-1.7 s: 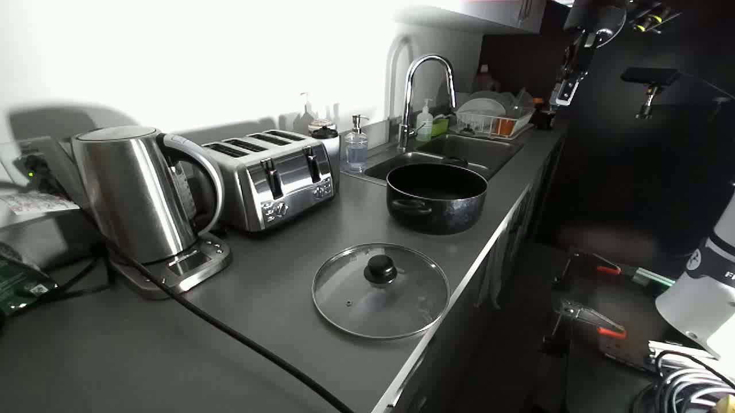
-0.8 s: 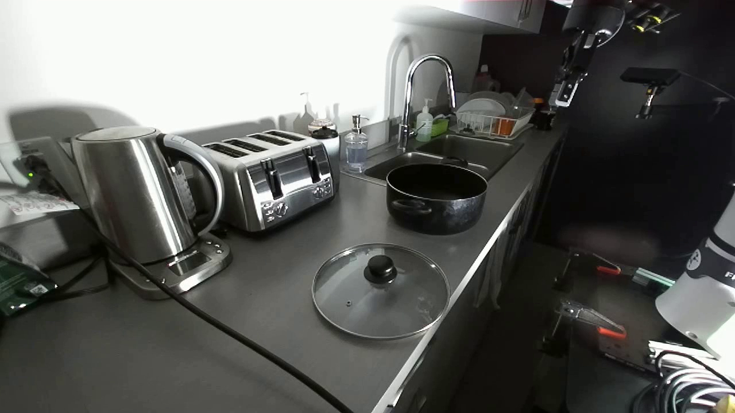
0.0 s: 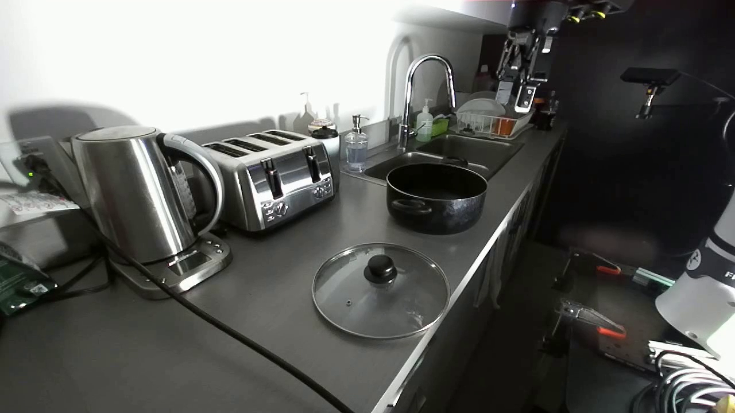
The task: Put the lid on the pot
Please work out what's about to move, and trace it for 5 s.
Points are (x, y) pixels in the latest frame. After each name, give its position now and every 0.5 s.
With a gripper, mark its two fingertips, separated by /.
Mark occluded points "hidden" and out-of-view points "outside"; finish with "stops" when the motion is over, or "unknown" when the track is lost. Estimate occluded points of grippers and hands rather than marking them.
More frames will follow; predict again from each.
glass lid with black knob: (380, 290) (380, 290) (380, 290) (380, 290) (380, 290) (380, 290) (379, 290) (373, 288) (370, 291) (373, 275) (380, 220)
gripper: (500, 104)/(516, 112) (449, 114)/(475, 126) (418, 147)/(454, 161) (401, 189)/(441, 201) (381, 225)/(422, 239) (366, 246)/(406, 259) (358, 257)/(397, 270) (361, 261)/(384, 269) (359, 265)/(382, 272) (359, 246)/(386, 254) (369, 187)/(397, 196)

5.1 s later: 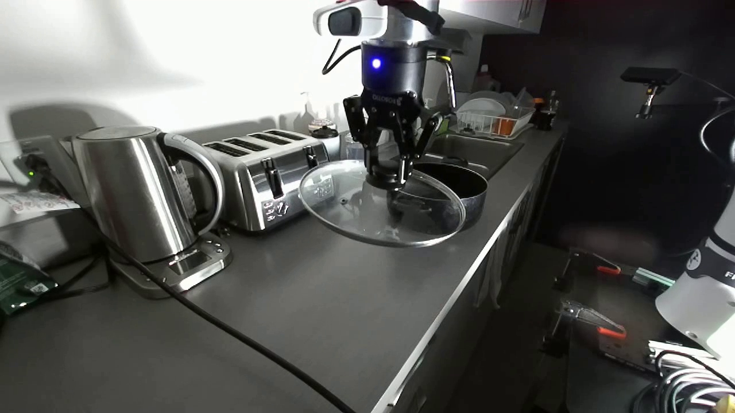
glass lid with black knob: (382, 203) (395, 175) (409, 155) (422, 152) (430, 158) (431, 166) (433, 171) (435, 174) stops
gripper: (371, 172)/(398, 181) (386, 142)/(405, 151) (406, 132)/(417, 140) (422, 132)/(428, 138) (429, 139)/(432, 145) (431, 149)/(433, 154) (433, 155)/(435, 160) (434, 157)/(436, 162) stops

